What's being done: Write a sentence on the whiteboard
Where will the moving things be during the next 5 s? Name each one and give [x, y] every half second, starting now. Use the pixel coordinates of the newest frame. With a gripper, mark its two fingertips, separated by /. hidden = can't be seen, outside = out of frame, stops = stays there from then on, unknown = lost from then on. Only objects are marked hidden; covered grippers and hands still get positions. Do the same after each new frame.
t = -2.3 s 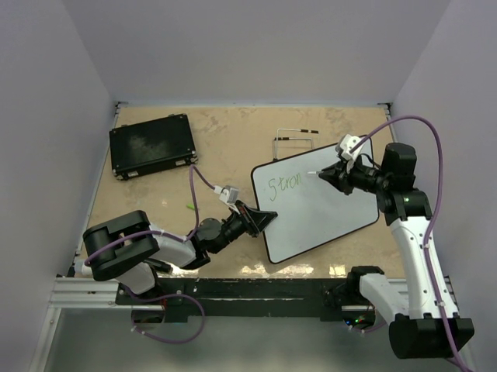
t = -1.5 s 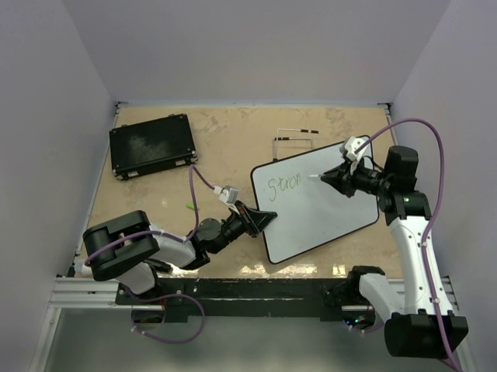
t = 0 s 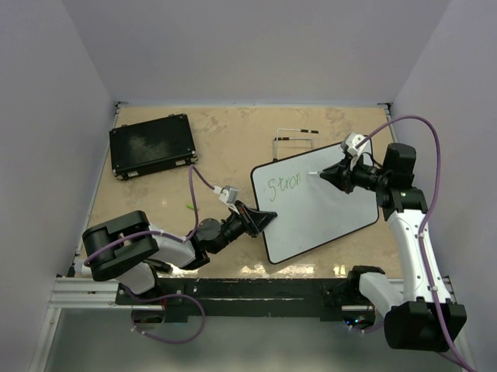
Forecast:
white marker pen: [322, 174] [320, 172] [317, 177] [318, 178] [320, 173] [320, 182] [321, 184] [322, 176] [332, 167] [342, 164] [338, 170]
robot's right gripper: [322, 173]/[324, 171] [320, 171]/[322, 168] [316, 177]/[318, 174] [320, 176]/[321, 174] [320, 171]/[322, 169] [320, 184]/[322, 181] [316, 192]/[317, 189] [322, 175]/[323, 173] [332, 166]/[334, 163] [343, 163]/[345, 161] [338, 169]/[340, 167]

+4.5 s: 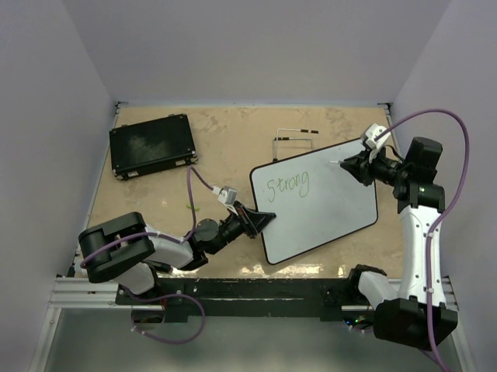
white marker pen: [342, 164] [338, 170] [337, 169] [333, 167] [330, 171] [332, 171] [334, 168] [334, 173] [338, 169] [338, 165] [339, 162]
robot's right gripper: [343, 163]/[345, 161] [338, 169]/[340, 167] [337, 169]/[339, 167] [333, 166]/[335, 164] [330, 171]/[332, 169] [333, 172]/[335, 170] [334, 167]/[336, 165] [334, 171]/[335, 169] [338, 170]/[340, 168] [336, 165]/[338, 163] [341, 159]/[343, 157]

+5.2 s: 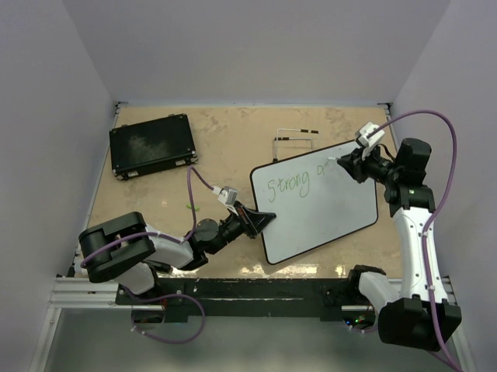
white marker pen: [339, 161] [339, 161] [339, 173] [343, 168] [346, 165] [352, 165] [353, 167] [353, 169] [351, 171] stops
robot's right gripper: [340, 160]/[342, 158] [338, 161]/[340, 159] [337, 172]/[339, 170] [342, 170]/[344, 168] [345, 164]/[348, 162] [351, 165]/[353, 163] [354, 167]/[356, 165] [353, 168]/[355, 166] [352, 169]/[354, 167] [350, 172]/[352, 170] [349, 173]/[351, 171]

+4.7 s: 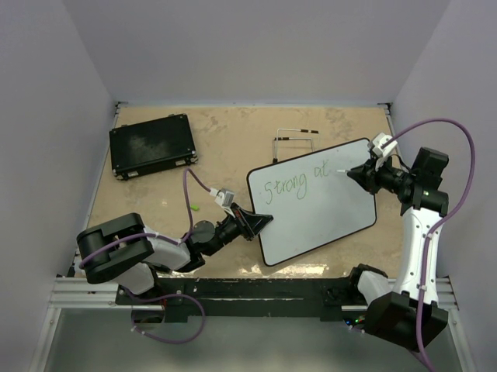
white marker pen: [349, 173] [349, 175] [349, 175] [349, 174] [350, 169] [351, 166] [351, 164] [350, 163] [348, 167] [346, 171] [345, 171]
robot's right gripper: [350, 172]/[352, 170] [349, 174]/[351, 172] [349, 175]/[351, 173] [349, 173]/[351, 171] [350, 169]/[352, 167] [351, 166]/[353, 165] [351, 163]/[353, 161] [349, 157]/[351, 155] [346, 156]/[348, 155] [345, 170]/[347, 168] [344, 171]/[346, 169]

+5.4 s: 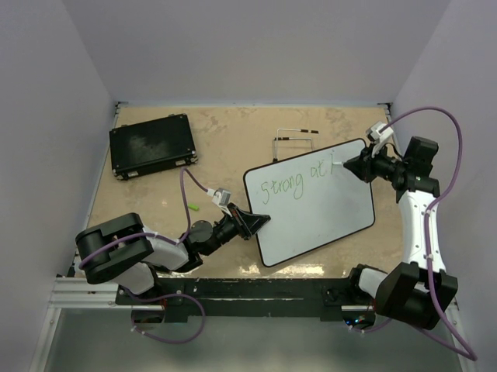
robot's right gripper: [346, 163]/[348, 162] [347, 164]/[349, 163] [346, 173]/[348, 171] [347, 173]/[349, 172] [349, 166]/[351, 164] [350, 166]/[352, 164] [352, 162]/[354, 161] [350, 163]/[352, 161] [349, 169]/[351, 167] [353, 166]/[355, 165] [355, 161]/[358, 160]

